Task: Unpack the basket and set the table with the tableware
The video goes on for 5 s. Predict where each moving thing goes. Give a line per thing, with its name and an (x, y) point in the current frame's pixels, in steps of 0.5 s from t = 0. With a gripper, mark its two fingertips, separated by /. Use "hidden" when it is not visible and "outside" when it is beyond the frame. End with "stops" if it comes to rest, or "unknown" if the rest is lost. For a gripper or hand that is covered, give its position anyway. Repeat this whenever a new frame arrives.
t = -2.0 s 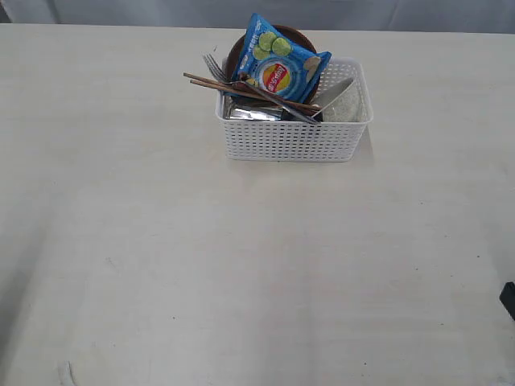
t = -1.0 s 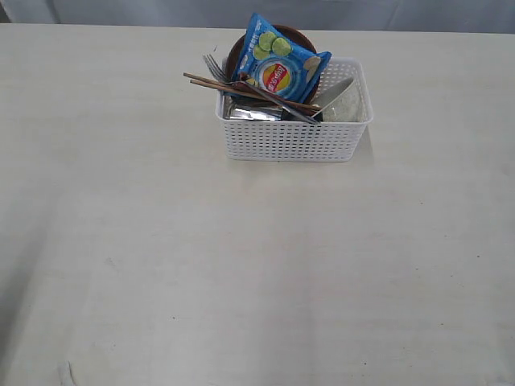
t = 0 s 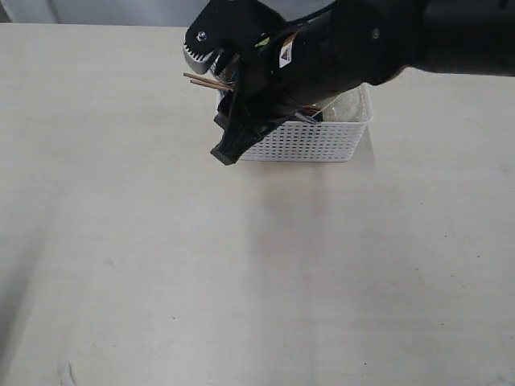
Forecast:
silver table knife: (275, 100) (275, 100) hidden hidden hidden (255, 71) (217, 41) (194, 134) (138, 213) (110, 234) (133, 234)
silver fork: (254, 90) hidden hidden hidden hidden hidden (270, 88) stops
robot's right gripper: (221, 126)/(241, 98) (226, 126)/(239, 96) (226, 131)/(237, 100) (232, 141)/(239, 111) (232, 119)/(233, 117) (203, 51)/(204, 49) outside outside (134, 170)/(136, 170) (114, 163)/(115, 163) (133, 164)/(134, 164)

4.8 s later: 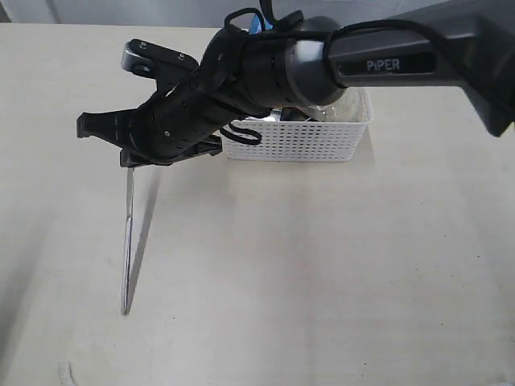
silver table knife: (129, 233) (140, 235) (142, 235) (141, 235) (141, 235) (141, 235) (137, 241) (134, 247) stops
robot's right gripper: (124, 161)/(125, 161) (142, 169)/(143, 169) (146, 174)/(154, 176) (132, 159)/(161, 165) (134, 247)/(167, 232) (120, 245)/(156, 226) (137, 240)/(146, 237) (129, 254)/(138, 254) (125, 240)/(169, 241) (176, 80)/(222, 73) (246, 87)/(281, 61)

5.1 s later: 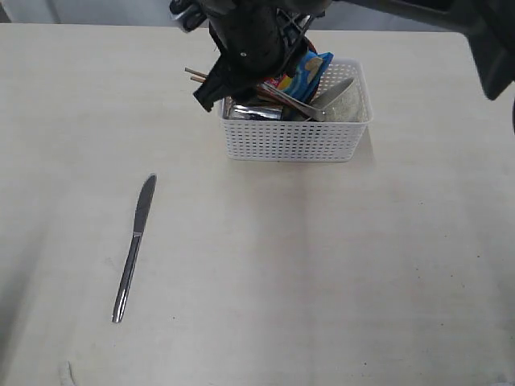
silver fork: (270, 88) (268, 92) hidden (245, 84) (226, 128) (202, 183) (179, 238) (176, 248) (176, 248) (176, 248) (190, 235)
robot's right gripper: (255, 101)/(288, 74) (280, 119)/(297, 102) (291, 101)/(292, 99) (260, 85)/(262, 84) (201, 205)/(204, 204) (186, 267)/(188, 267) (169, 276)/(172, 276) (166, 260)/(199, 252) (160, 253)/(190, 243) (154, 231)/(185, 219) (179, 232)/(181, 232)

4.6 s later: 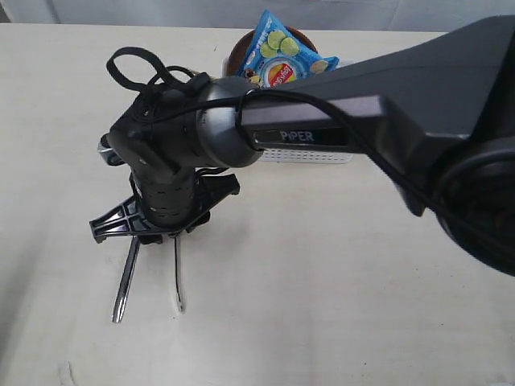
silver fork: (176, 248) (193, 232) (210, 217) (224, 207) (228, 218) (228, 218) (228, 218) (207, 226) (181, 236) (156, 246) (150, 247)
robot's right gripper: (156, 235)/(187, 223) (183, 230)/(184, 229) (226, 172)/(227, 171) (224, 200)/(224, 199) (224, 221)/(227, 186) (207, 214)/(233, 190) (207, 229)/(228, 207) (208, 223)/(212, 222) (159, 234)/(163, 234) (151, 238)/(155, 239) (146, 239)/(150, 239)

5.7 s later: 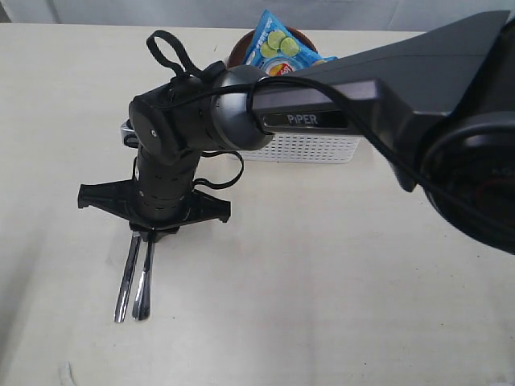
reddish-brown wooden spoon: hidden hidden hidden (278, 100) (278, 100) (278, 100) (278, 100) (282, 93) (286, 71) (249, 62) (160, 135)
robot's right gripper: (148, 235)/(152, 235) (136, 234)/(164, 237) (147, 200)/(183, 196) (173, 76)/(210, 70) (211, 66)/(239, 45) (242, 100)/(259, 74) (254, 93)/(258, 86) (255, 85)/(259, 77) (252, 36)/(257, 28) (218, 4)/outside (90, 91)/(101, 84)

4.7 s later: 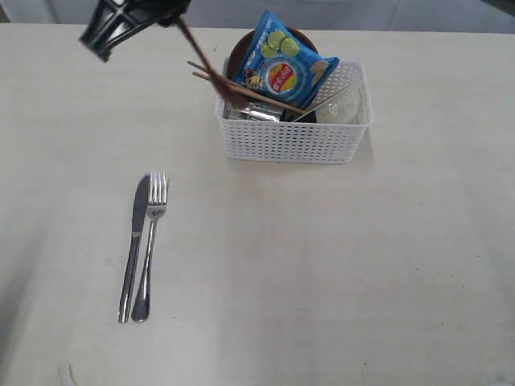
reddish-brown wooden spoon: (212, 71) (115, 191) (230, 216) (378, 225) (445, 228) (449, 241) (393, 241) (385, 240) stops
robot's right gripper: (167, 17)/(175, 7) (61, 131)/(73, 125) (139, 162)/(149, 156) (346, 157)/(356, 153) (455, 175)/(466, 175) (438, 184)/(448, 183) (430, 164)/(467, 158) (328, 65)/(365, 63) (308, 94)/(341, 96) (316, 86)/(349, 87) (328, 94)/(362, 95)

